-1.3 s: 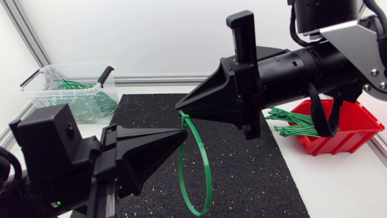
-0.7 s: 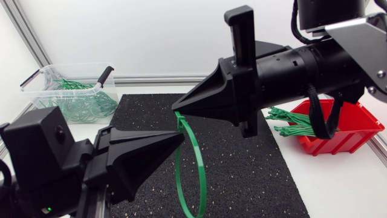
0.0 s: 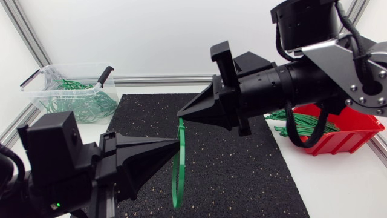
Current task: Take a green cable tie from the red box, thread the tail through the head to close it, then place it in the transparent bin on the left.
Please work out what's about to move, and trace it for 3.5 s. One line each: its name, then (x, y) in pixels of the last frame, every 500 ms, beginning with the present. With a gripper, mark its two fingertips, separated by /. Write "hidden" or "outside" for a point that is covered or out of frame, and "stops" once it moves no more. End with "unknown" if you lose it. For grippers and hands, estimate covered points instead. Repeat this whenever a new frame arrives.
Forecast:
green cable tie: (179, 163) (144, 124) (64, 58) (68, 76) (70, 91) stops
robot's left gripper: (182, 144)/(182, 145) (136, 113)/(136, 113) (56, 52)/(57, 52) (57, 56)/(58, 56) (37, 52)/(66, 50) (24, 57)/(62, 53) (19, 101)/(59, 96) (29, 122)/(66, 119)
robot's right gripper: (175, 115)/(176, 116) (205, 114)/(219, 115) (219, 111)/(245, 107) (229, 115)/(257, 110) (240, 114)/(268, 109) (269, 109)/(300, 106) (290, 119)/(323, 117) (299, 128)/(332, 127)

